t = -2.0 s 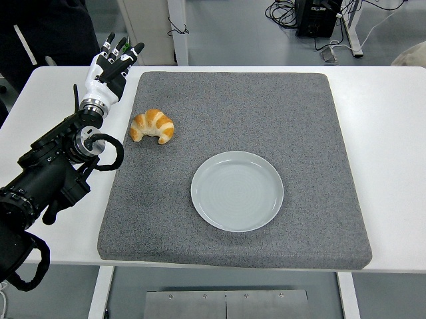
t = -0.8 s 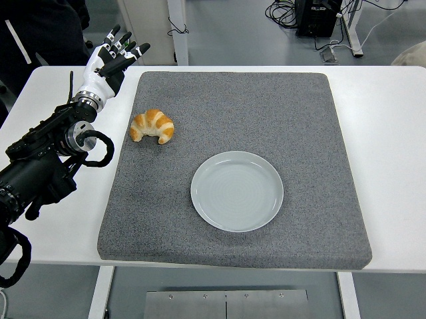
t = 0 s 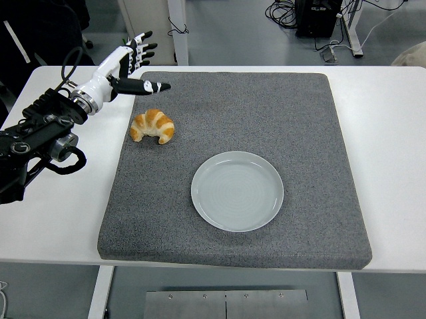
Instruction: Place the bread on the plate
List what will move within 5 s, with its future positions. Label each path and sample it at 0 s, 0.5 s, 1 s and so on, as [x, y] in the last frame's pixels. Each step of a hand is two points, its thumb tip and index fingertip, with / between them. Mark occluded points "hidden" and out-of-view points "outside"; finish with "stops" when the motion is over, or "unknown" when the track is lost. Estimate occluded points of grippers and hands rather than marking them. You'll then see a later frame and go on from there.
golden croissant: [152, 126] [152, 126] [152, 126] [152, 126] [152, 126] [153, 126] [154, 126] [154, 126] [155, 124] [153, 106] [146, 61]
white and black robot hand: [169, 86]/[151, 33] [155, 115]/[153, 55] [144, 131]/[152, 72] [147, 136]/[160, 80] [149, 138]/[165, 85] [151, 139]/[167, 89] [155, 139]/[172, 99] [156, 138]/[172, 107] [157, 134]/[172, 110] [156, 116]/[169, 95] [148, 72]/[161, 49]

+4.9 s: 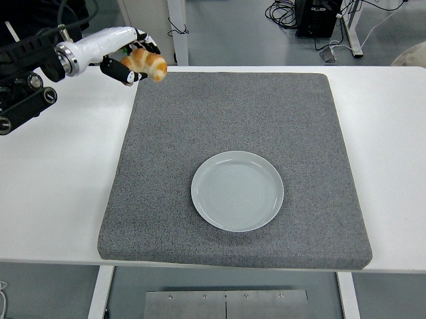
golden croissant: [144, 65] [160, 51] [207, 66] [242, 104] [251, 130] [249, 156] [249, 172] [242, 187] [238, 185] stops
white and black robot hand: [146, 76]/[159, 53] [162, 62]/[177, 38] [208, 78]/[228, 53] [241, 115]/[264, 93] [250, 140]/[275, 121] [248, 165]/[274, 149] [249, 181]/[275, 167] [242, 194]/[267, 181] [238, 192]/[262, 178] [237, 195]/[264, 177] [236, 197]/[276, 159]

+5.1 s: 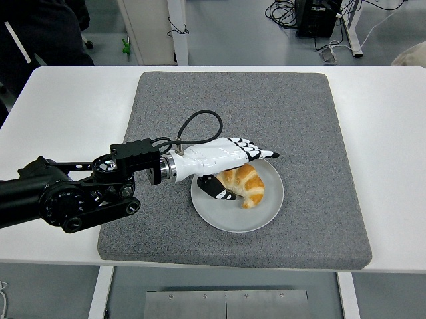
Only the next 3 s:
white and black robot hand: [236, 197]/[278, 155] [246, 190]/[286, 131] [249, 145]/[272, 72] [223, 102]/[221, 37] [197, 70]/[176, 22] [174, 49]/[144, 18] [156, 45]/[123, 28]

